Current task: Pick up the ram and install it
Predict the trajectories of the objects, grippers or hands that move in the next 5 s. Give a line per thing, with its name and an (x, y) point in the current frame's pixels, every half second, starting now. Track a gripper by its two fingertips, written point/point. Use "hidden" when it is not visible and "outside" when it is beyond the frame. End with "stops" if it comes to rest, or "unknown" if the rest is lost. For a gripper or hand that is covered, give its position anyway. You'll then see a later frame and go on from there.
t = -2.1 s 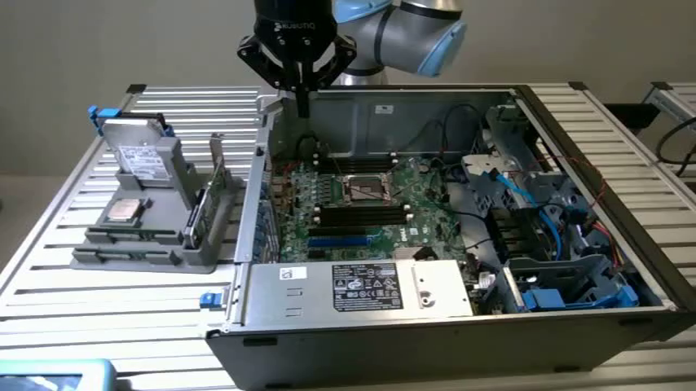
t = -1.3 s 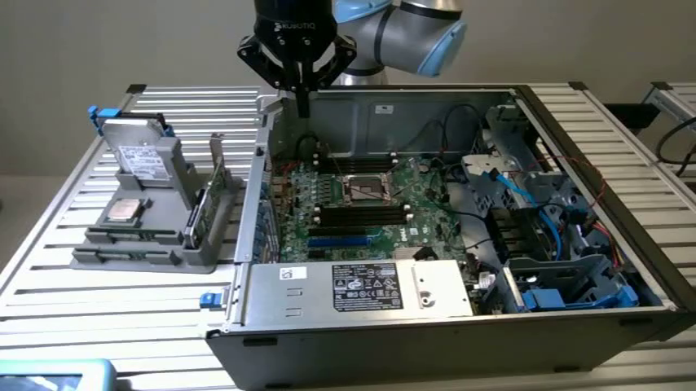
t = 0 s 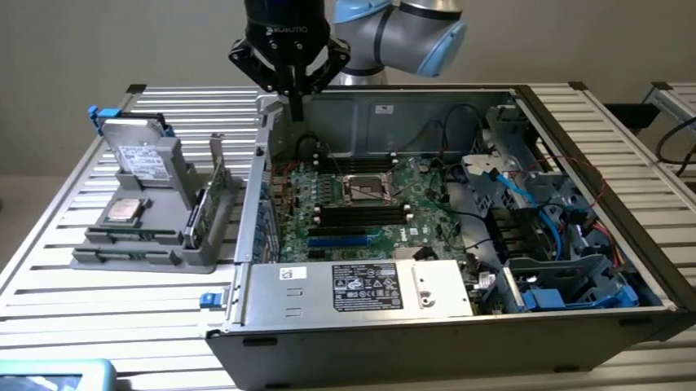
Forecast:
gripper: (298, 117)/(297, 117) (283, 118)/(283, 118) (267, 118)/(267, 118) (252, 121)/(252, 121) (237, 127)/(237, 127) (223, 136)/(223, 136) (216, 144)/(215, 144) (205, 150)/(205, 150) (187, 156)/(187, 156) (168, 160)/(167, 160) (147, 163)/(146, 163)

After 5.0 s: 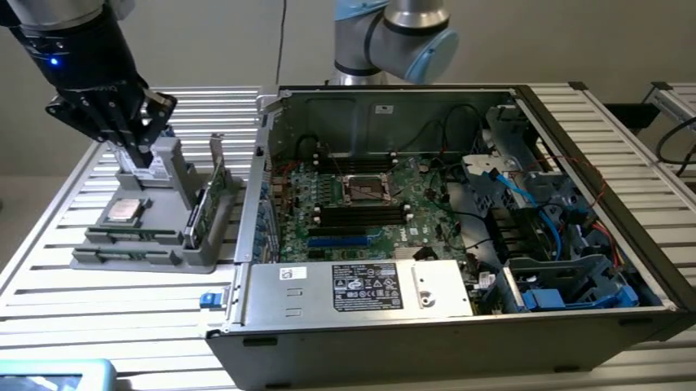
gripper: (147, 163)/(146, 163) (129, 165)/(128, 165) (114, 168)/(113, 168) (103, 170)/(103, 170) (101, 170)/(101, 170) stops

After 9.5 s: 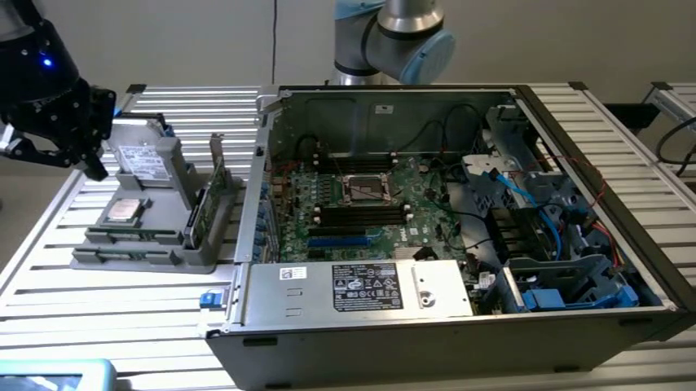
gripper: (98, 176)/(98, 177) (98, 178)/(98, 178) (99, 179)/(98, 179) (100, 179)/(99, 179) (100, 179)/(99, 179) (100, 179)/(100, 179) (100, 179)/(99, 179) (104, 174)/(96, 186) (107, 177)/(95, 192) (109, 182)/(97, 197) (111, 187)/(99, 202)

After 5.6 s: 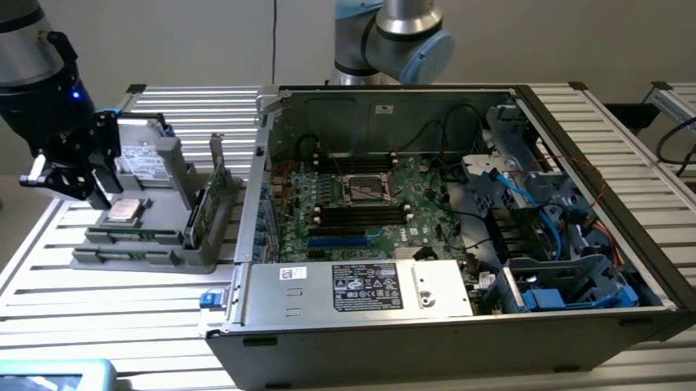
gripper: (114, 192)/(103, 208) (116, 198)/(105, 213) (116, 205)/(105, 221) (119, 210)/(108, 225) (121, 213)/(110, 228) (121, 215)/(111, 231) (124, 218)/(113, 234) (126, 221)/(116, 237) (128, 226)/(118, 241) (131, 230)/(121, 245) (133, 233)/(123, 249)

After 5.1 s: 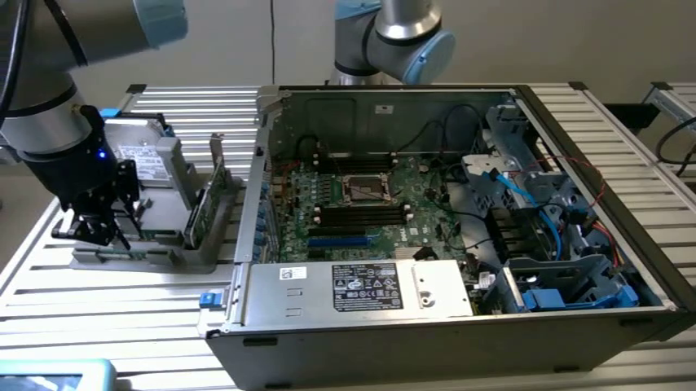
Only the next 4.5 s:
gripper: (132, 234)/(123, 249) (131, 236)/(122, 252) (133, 238)/(124, 253) (134, 237)/(126, 253) (133, 238)/(124, 253) (134, 241)/(126, 256) (136, 243)/(127, 258) (137, 244)/(128, 260) (136, 249)/(131, 258) (134, 252)/(133, 253)

